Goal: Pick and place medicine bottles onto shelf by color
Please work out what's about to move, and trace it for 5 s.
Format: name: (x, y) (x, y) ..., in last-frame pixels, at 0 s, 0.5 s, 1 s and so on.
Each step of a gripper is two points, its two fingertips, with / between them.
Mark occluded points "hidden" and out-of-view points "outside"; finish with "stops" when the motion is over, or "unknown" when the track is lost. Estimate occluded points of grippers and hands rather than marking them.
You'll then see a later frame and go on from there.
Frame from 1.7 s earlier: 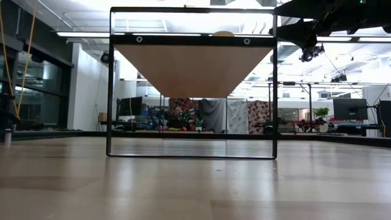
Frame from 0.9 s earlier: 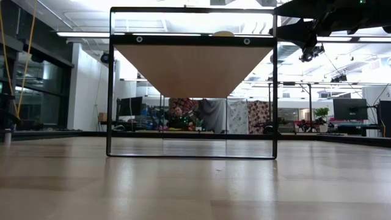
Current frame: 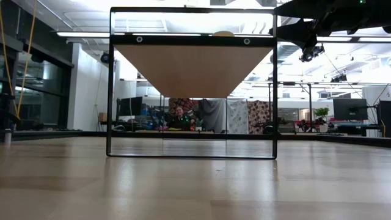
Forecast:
orange medicine bottle: hidden hidden hidden hidden (145, 12) (155, 22) (167, 33) (172, 37) (175, 39) stops
robot's left gripper: outside outside outside outside outside (173, 34)/(170, 27) (175, 39)/(170, 34) (178, 44)/(172, 39) (173, 39)/(166, 29) outside outside
robot's right gripper: (273, 12)/(268, 31) (273, 12)/(268, 31) (273, 12)/(268, 31) (273, 12)/(268, 31) (273, 12)/(268, 31) (273, 13)/(269, 32) (273, 13)/(269, 33) (273, 13)/(269, 33) (273, 13)/(269, 33) (275, 11)/(269, 32) (277, 2)/(270, 25)

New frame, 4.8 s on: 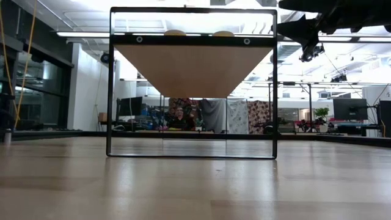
robot's left gripper: outside (116, 6)/(115, 3) (108, 37)/(108, 37) (102, 30)/(102, 30) (102, 34)/(102, 34) (102, 35)/(102, 35) (99, 31)/(99, 31) (87, 38)/(87, 38) stops
robot's right gripper: (277, 6)/(270, 27) (275, 2)/(270, 24) (277, 7)/(272, 28) (303, 32)/(303, 33) (312, 43)/(312, 43) (308, 44)/(308, 44) (306, 51)/(306, 51) stops

